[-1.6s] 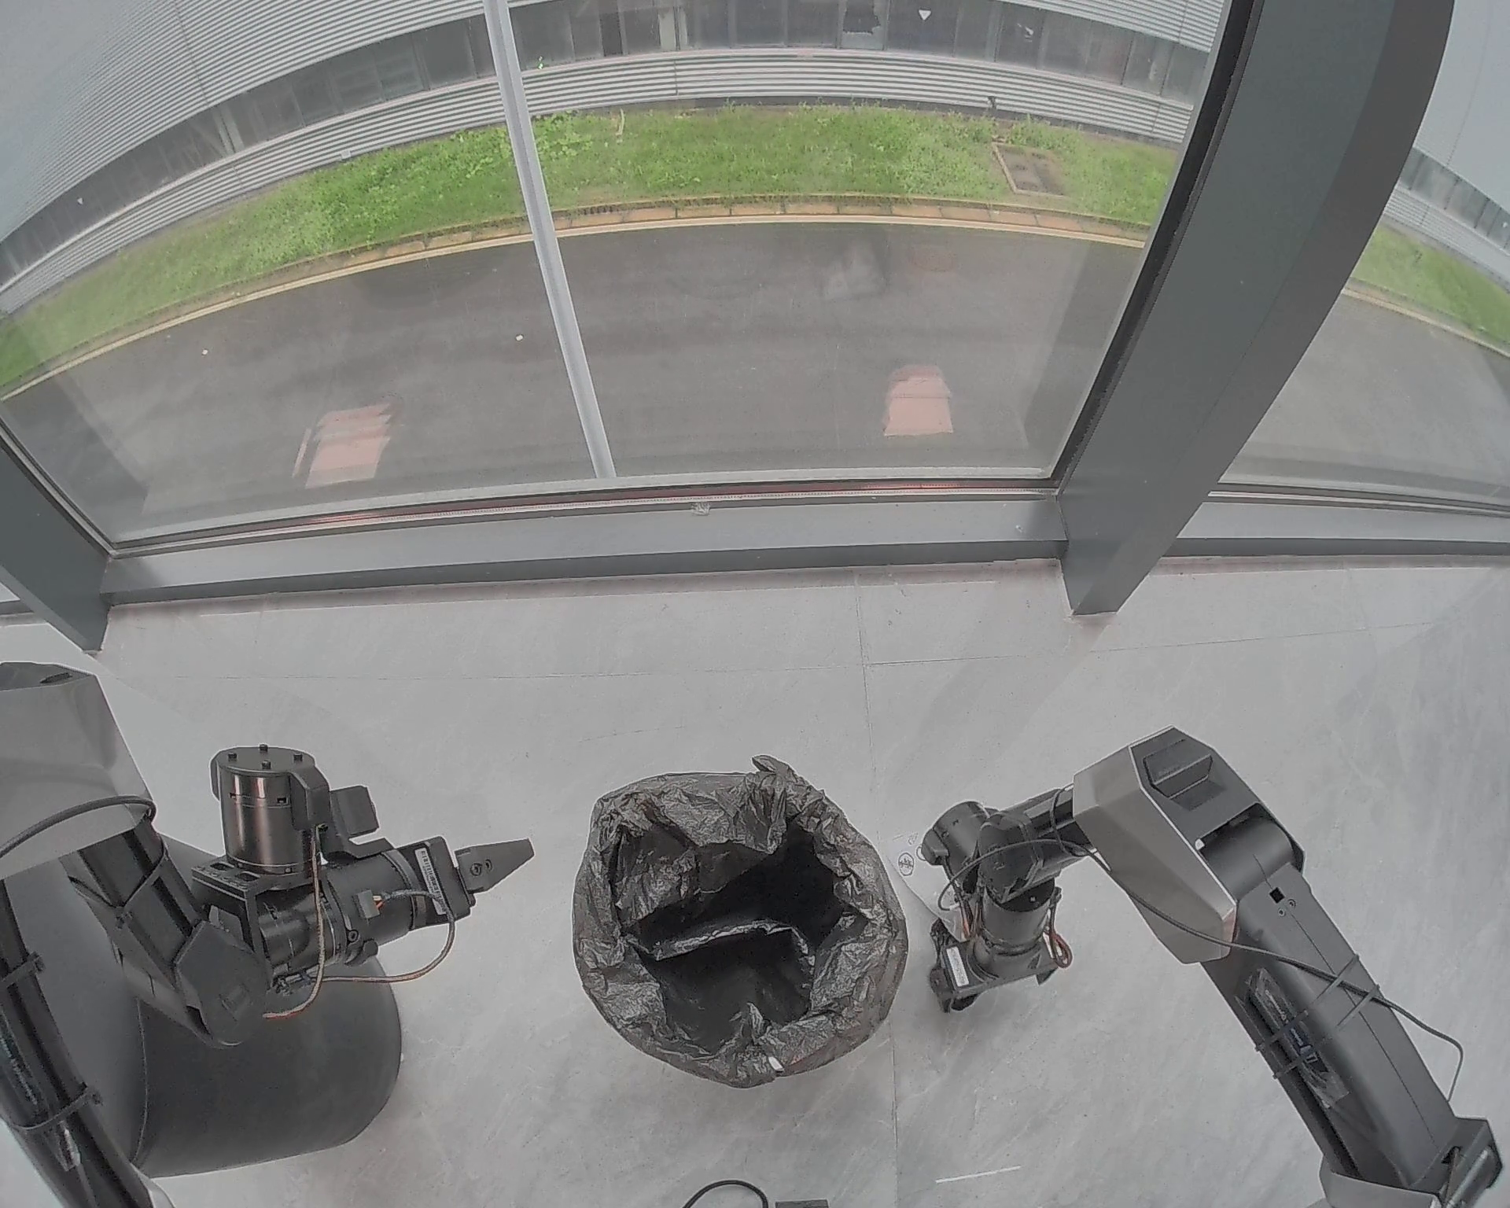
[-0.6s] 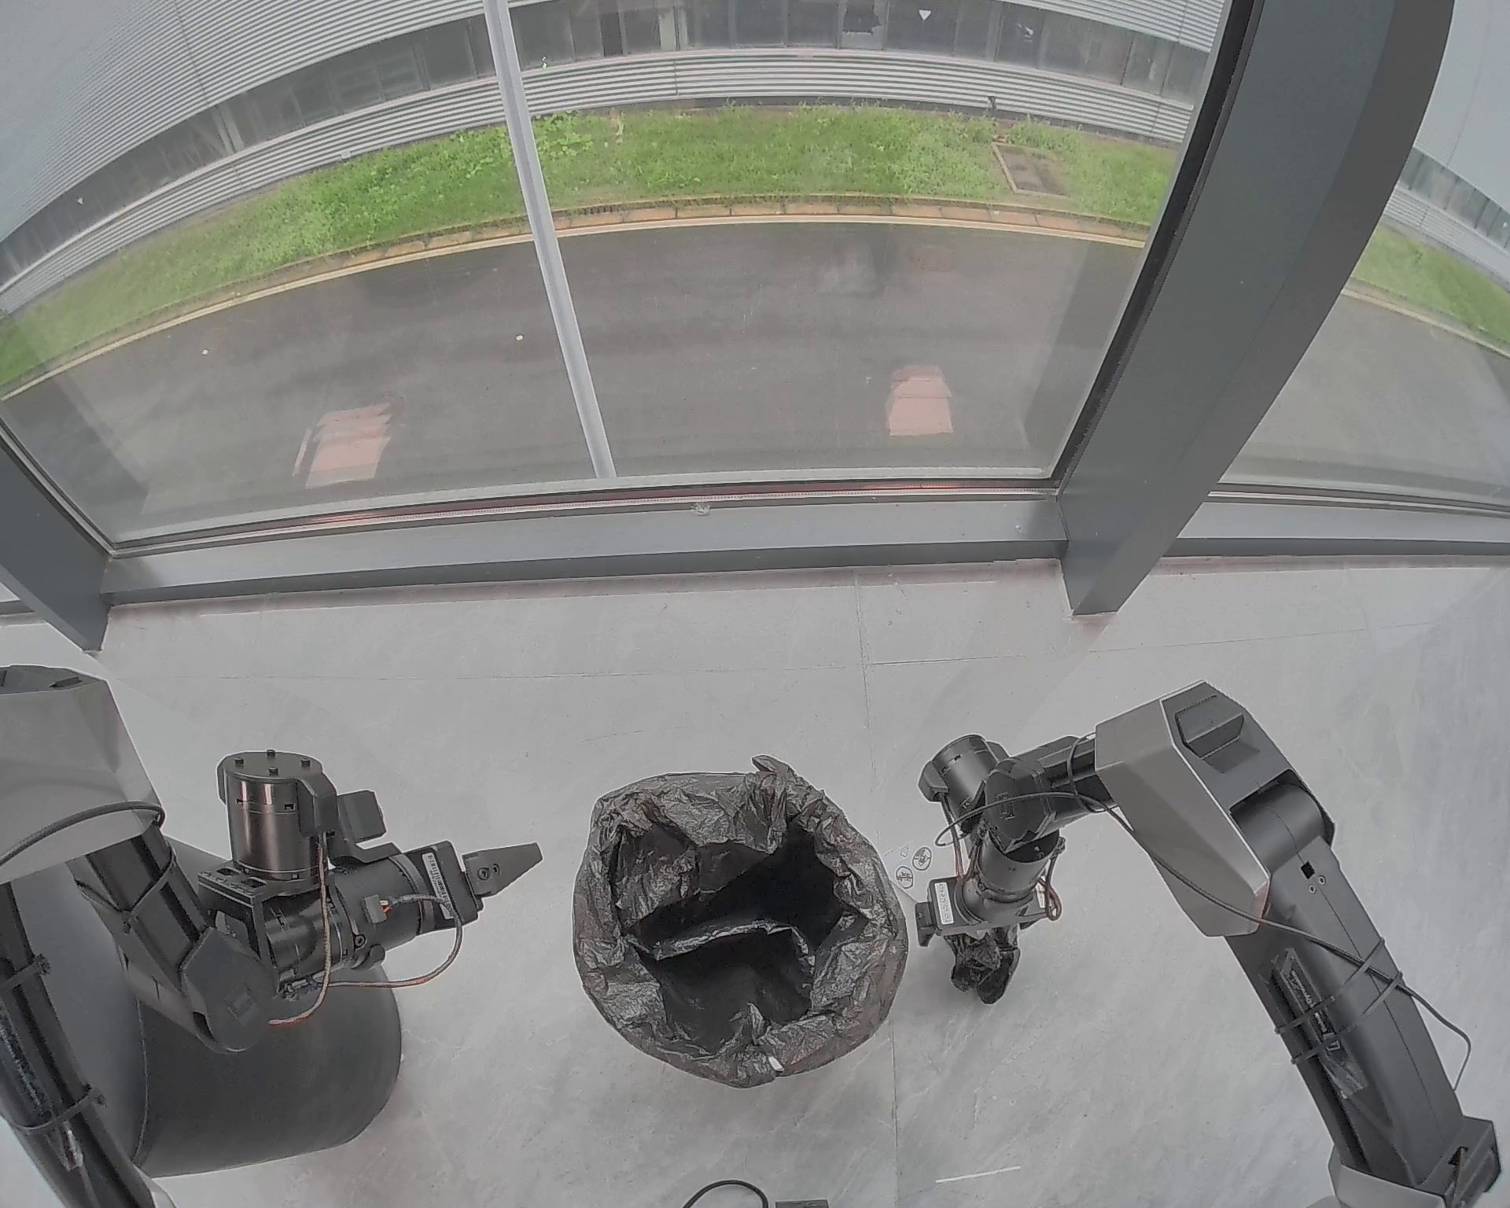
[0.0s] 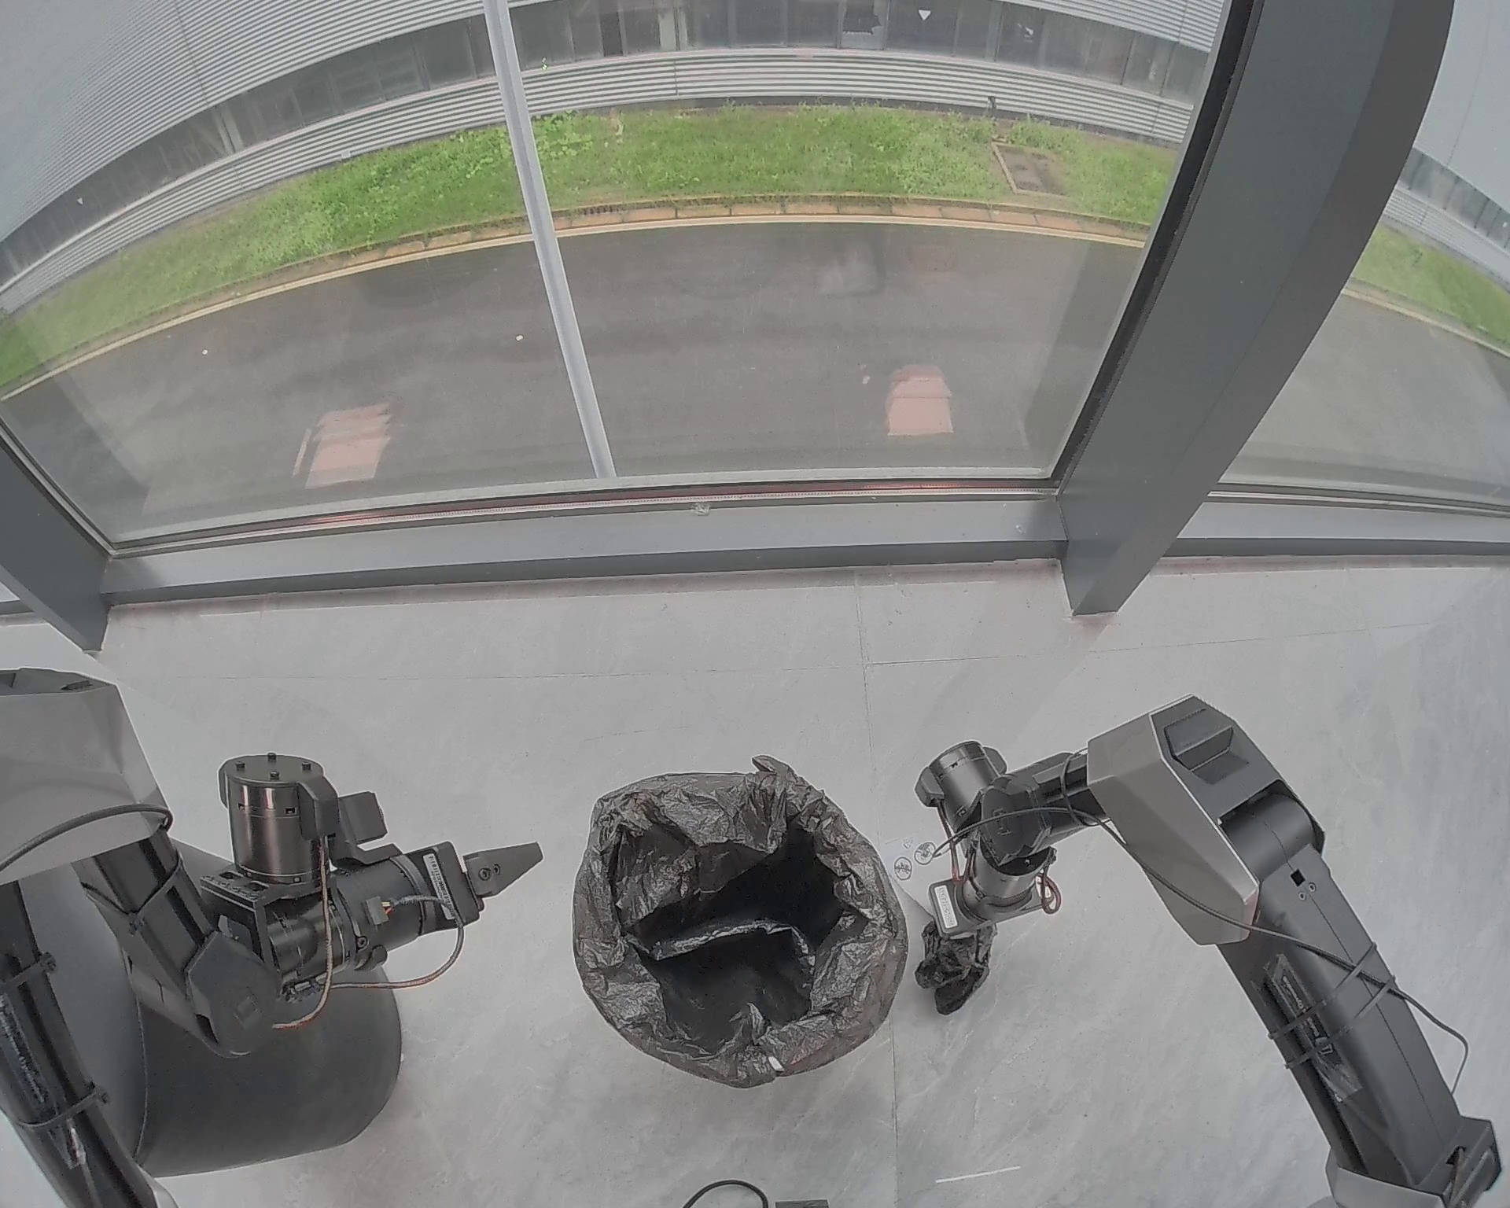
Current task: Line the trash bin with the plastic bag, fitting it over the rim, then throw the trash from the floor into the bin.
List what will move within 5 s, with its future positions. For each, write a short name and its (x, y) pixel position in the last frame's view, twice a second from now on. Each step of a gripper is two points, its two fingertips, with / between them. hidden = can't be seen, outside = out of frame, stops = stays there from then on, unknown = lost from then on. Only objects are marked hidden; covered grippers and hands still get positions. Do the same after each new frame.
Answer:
white printed plastic wrapper: (939, 880) (924, 820) (873, 747) (765, 711) (688, 775) (669, 845) (684, 875) (703, 889) (710, 890) (715, 892) (725, 895)
crumpled black plastic bag: (953, 965) (952, 909) (921, 849) (845, 833) (790, 899) (770, 953) (769, 967) stops
robot's left gripper: (453, 877)/(539, 855) (453, 880)/(539, 858) (454, 880)/(540, 858) (454, 881)/(540, 859) (453, 881)/(539, 859) (453, 881)/(539, 859) (445, 868)/(532, 846) (390, 822)/(477, 801) (277, 836)/(370, 819) (179, 915)/(274, 921) (85, 981)/(160, 1012)
robot's right gripper: (971, 924)/(988, 919) (980, 901)/(986, 900) (958, 769)/(964, 767) (848, 755)/(855, 750) (788, 820)/(795, 814) (758, 874)/(763, 869) (749, 921)/(789, 884) (710, 932)/(805, 854) (726, 901)/(731, 896) stops

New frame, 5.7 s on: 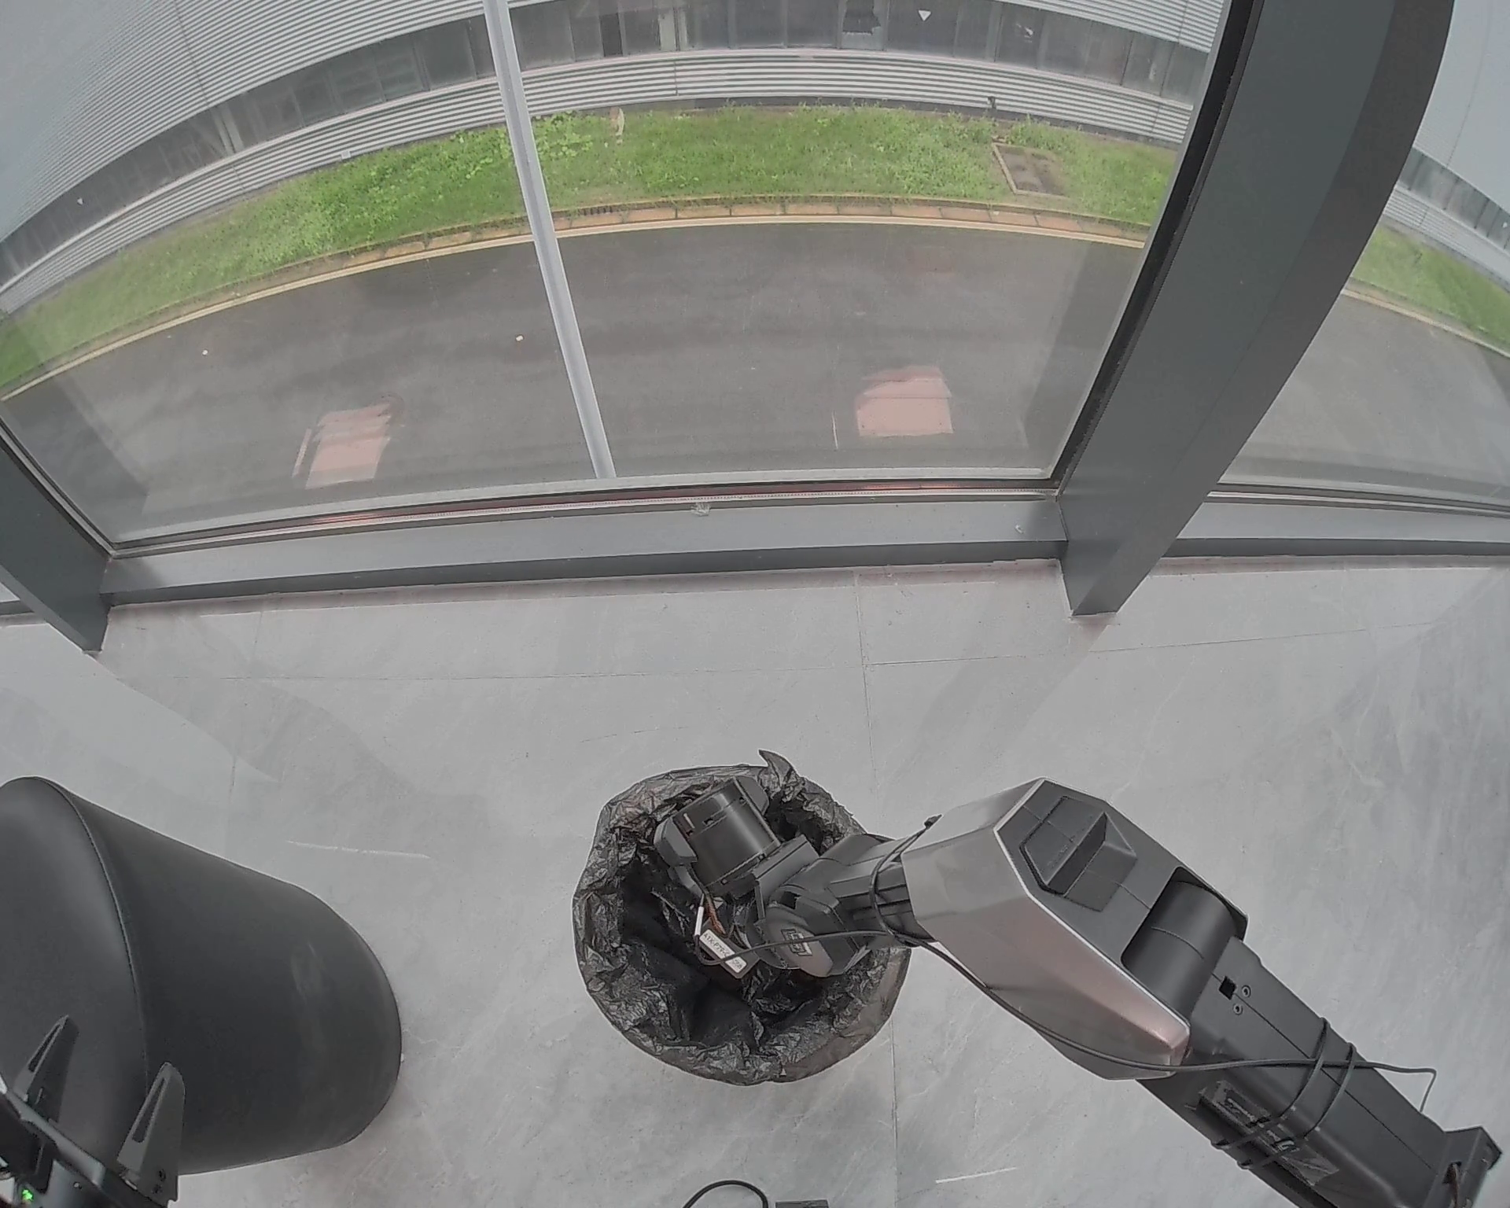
robot's left gripper: (81, 1026)/(176, 1073) (78, 1035)/(177, 1073) (73, 1035)/(177, 1079) (86, 1037)/(195, 1097) stops
robot's right gripper: (748, 903)/(752, 899) (719, 829)/(723, 825) (738, 690)/(744, 685) (859, 491)/(865, 485) (1363, 421)/(1367, 417) outside outside outside outside (1472, 979)/(1476, 976) (1469, 982)/(1473, 979)

